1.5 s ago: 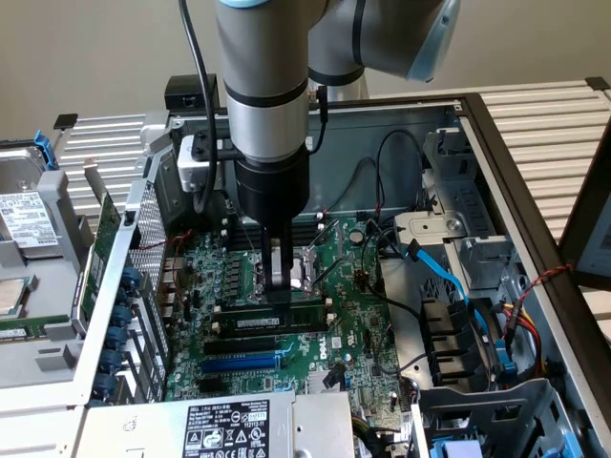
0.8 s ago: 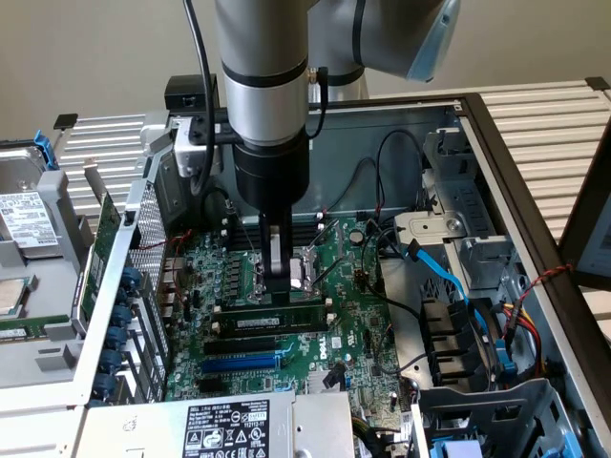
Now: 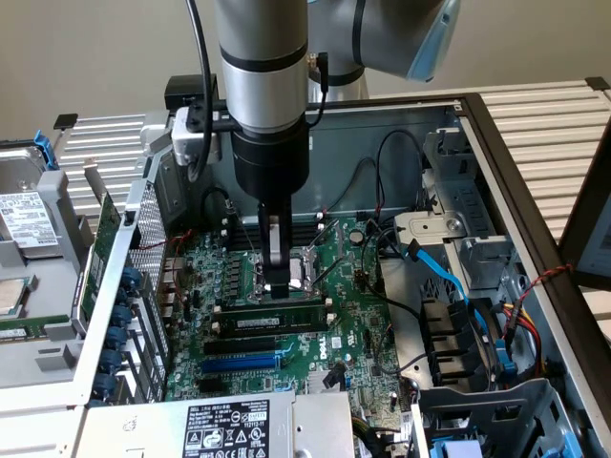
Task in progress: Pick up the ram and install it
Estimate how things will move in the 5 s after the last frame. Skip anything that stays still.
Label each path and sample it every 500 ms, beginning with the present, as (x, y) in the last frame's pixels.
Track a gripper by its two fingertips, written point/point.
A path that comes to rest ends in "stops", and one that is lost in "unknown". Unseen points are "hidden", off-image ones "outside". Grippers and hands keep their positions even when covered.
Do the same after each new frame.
black robot gripper: (280, 297)/(280, 293) (277, 296)/(277, 292) (275, 294)/(275, 291) (275, 297)/(275, 293) (275, 301)/(275, 297) (274, 303)/(274, 299) (274, 305)/(274, 301) (274, 307)/(274, 303) stops

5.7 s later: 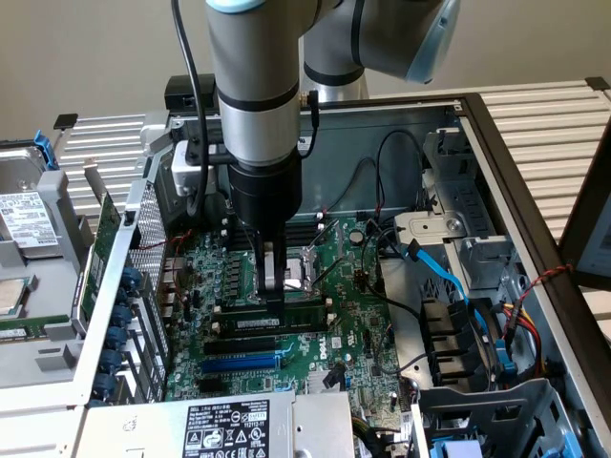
black robot gripper: (275, 312)/(275, 308) (275, 313)/(275, 309) (275, 313)/(275, 310) (275, 314)/(275, 310) (274, 305)/(274, 301) (273, 299)/(273, 295) stops

